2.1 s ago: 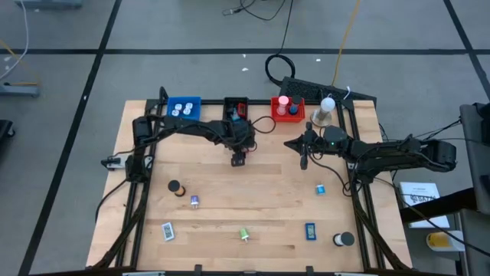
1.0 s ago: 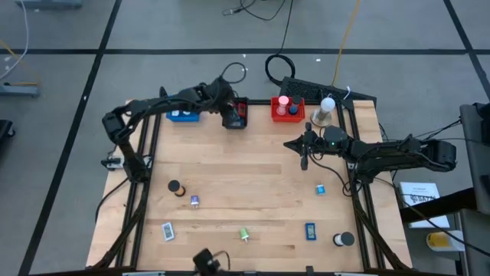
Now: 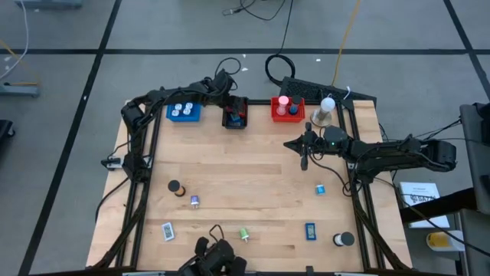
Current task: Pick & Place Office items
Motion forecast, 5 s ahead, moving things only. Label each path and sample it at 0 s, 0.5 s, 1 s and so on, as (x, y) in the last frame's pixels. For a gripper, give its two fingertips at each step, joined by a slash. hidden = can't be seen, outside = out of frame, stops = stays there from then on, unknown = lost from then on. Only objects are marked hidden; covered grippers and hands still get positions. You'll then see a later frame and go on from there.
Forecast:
robot's left gripper: (229, 102)/(235, 104) (228, 100)/(237, 102) (230, 106)/(233, 109) (232, 109)/(232, 109) (229, 109)/(230, 109) (242, 114)/(242, 114) (240, 147)/(240, 148) (235, 174)/(235, 175) (230, 190)/(230, 190) (229, 192)/(229, 196) (233, 190)/(232, 195)
robot's right gripper: (283, 143)/(283, 143) (283, 143)/(283, 143) (283, 143)/(283, 143) (283, 143)/(283, 143) (283, 143)/(283, 143) (283, 143)/(283, 143) (283, 137)/(283, 137) (286, 144)/(286, 144) (286, 164)/(286, 164) (287, 165)/(287, 165) (299, 178)/(300, 177)

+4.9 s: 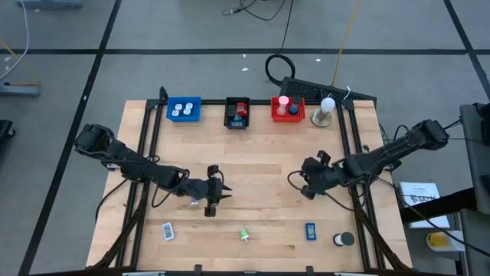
robot's left gripper: (232, 191)/(232, 196) (232, 196)/(231, 201) (231, 197)/(231, 202) (231, 197)/(231, 202) (233, 193)/(233, 197) (237, 183)/(237, 188) stops
robot's right gripper: (299, 175)/(300, 174) (301, 193)/(301, 192) (322, 195)/(328, 190) (318, 196)/(327, 190) (314, 193)/(321, 189) (317, 190)/(321, 187) (313, 187)/(323, 182) (304, 185)/(313, 177) (307, 187)/(317, 181) (316, 184)/(326, 177) (318, 186)/(328, 180)

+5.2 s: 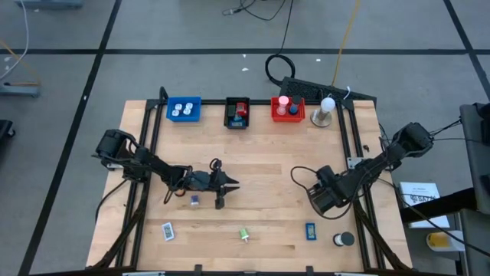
light blue and white cylinder: hidden hidden (284, 174) (268, 171) (266, 170) (266, 169) hidden hidden hidden hidden (208, 161)
robot's left gripper: (239, 183)/(240, 188) (240, 177)/(241, 180) (252, 176)/(253, 181) (255, 167)/(262, 176) (264, 168)/(269, 175) (267, 168)/(269, 172) (229, 159)/(232, 164) (217, 160)/(218, 166) (208, 160)/(209, 166) (206, 161)/(208, 171) (198, 154)/(199, 161)
robot's right gripper: (318, 186)/(327, 181) (316, 182)/(321, 179) (278, 176)/(281, 170) (266, 174)/(267, 167) (264, 173)/(265, 167) (263, 174)/(265, 167) (265, 177)/(268, 167) (264, 178)/(265, 173) stops

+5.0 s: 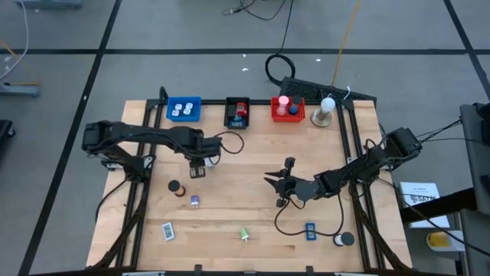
robot's left gripper: (198, 154)/(199, 161) (208, 153)/(209, 156) (209, 151)/(211, 164) (209, 154)/(211, 167) (207, 157)/(209, 167) (209, 159)/(210, 168) (206, 150)/(207, 155) (189, 112)/(194, 115) stops

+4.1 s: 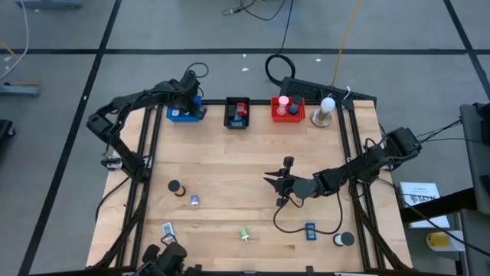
robot's left gripper: (189, 110)/(194, 112) (184, 109)/(189, 112) (186, 110)/(192, 112) (187, 111)/(192, 113) (189, 113)/(194, 115) (184, 109)/(193, 113) (184, 103)/(190, 106) (207, 114)/(208, 115) (220, 139)/(221, 140) (223, 155)/(224, 156) (224, 155)/(224, 156)
robot's right gripper: (264, 177)/(264, 174) (264, 177)/(264, 174) (264, 177)/(264, 174) (264, 177)/(264, 174) (264, 177)/(264, 174) (264, 177)/(264, 174) (264, 177)/(265, 174) (264, 173)/(265, 169) (266, 173)/(267, 173) (287, 183)/(287, 183) (306, 208)/(306, 205)

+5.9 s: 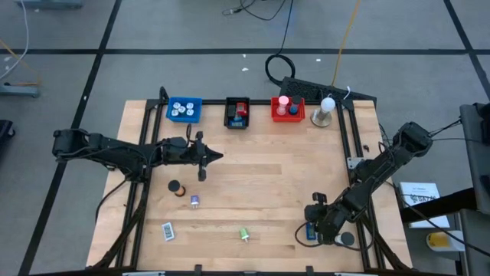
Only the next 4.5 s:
blue small box with label: (310, 231) (310, 230) (300, 214) (286, 191) (282, 189) (279, 188) (274, 189) hidden hidden hidden
robot's right gripper: (310, 230)/(309, 223) (311, 228)/(311, 222) (308, 223)/(308, 222) (289, 187)/(289, 187) (280, 183)/(281, 182) (281, 188)/(278, 176) (282, 193)/(277, 182) (277, 190)/(273, 181) (274, 193)/(265, 184) (270, 196)/(264, 186)

